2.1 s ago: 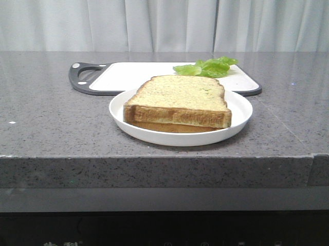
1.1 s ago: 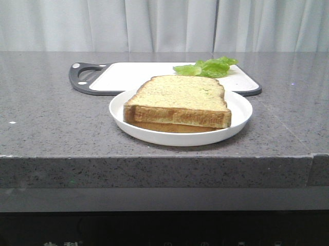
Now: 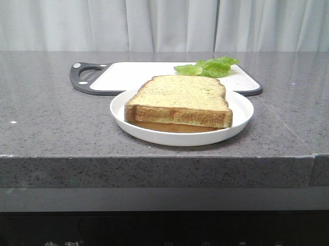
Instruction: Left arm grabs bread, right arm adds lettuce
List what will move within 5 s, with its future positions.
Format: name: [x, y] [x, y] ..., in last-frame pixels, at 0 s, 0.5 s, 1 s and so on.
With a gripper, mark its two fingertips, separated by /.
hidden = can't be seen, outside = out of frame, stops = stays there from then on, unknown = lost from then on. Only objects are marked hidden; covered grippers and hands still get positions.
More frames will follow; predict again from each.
light bread slice: [178, 101] [178, 101] [178, 101] [178, 101] [178, 101] [179, 100] [171, 94] [82, 67] [12, 54] [5, 57] [5, 57]
robot's left gripper: outside outside outside [68, 5]/outside [140, 61]/[166, 52] [150, 78]/[170, 71] [157, 66]/[161, 64] [62, 5]/[66, 2] outside outside outside

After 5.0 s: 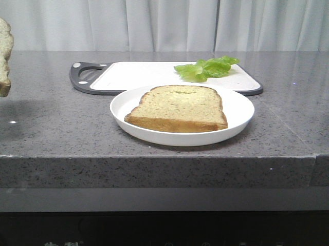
green lettuce leaf: [206, 69] [206, 69] [206, 69] [206, 69] [209, 54] [208, 29] [201, 28] [183, 73] [175, 87] [178, 92] [182, 96]
robot's right gripper: outside [259, 22]/[289, 17] [219, 54]/[242, 51] [216, 67]/[234, 64] [226, 60]/[229, 60] [239, 9]/[241, 9] [230, 16]/[233, 16] [205, 73]/[208, 72] [203, 76]/[205, 76] [210, 82]/[213, 81] [203, 81]/[221, 77]

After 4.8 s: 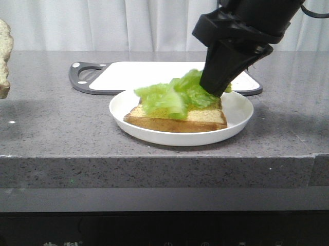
light bread slice: [5, 57] [5, 57] [5, 57] [5, 57] [64, 48] [124, 40] [172, 39] [180, 65] [185, 81] stops
green lettuce leaf: [181, 95] [183, 97] [183, 97] [183, 97] [183, 97] [183, 97] [183, 98] [182, 101] stops
robot's left gripper: outside outside outside outside outside outside outside [162, 40]/[165, 36] [144, 61]/[162, 37] [97, 12]/outside outside
robot's right gripper: [208, 83]/[216, 81] [210, 45]/[231, 42] [228, 28]/[228, 28] outside outside stops

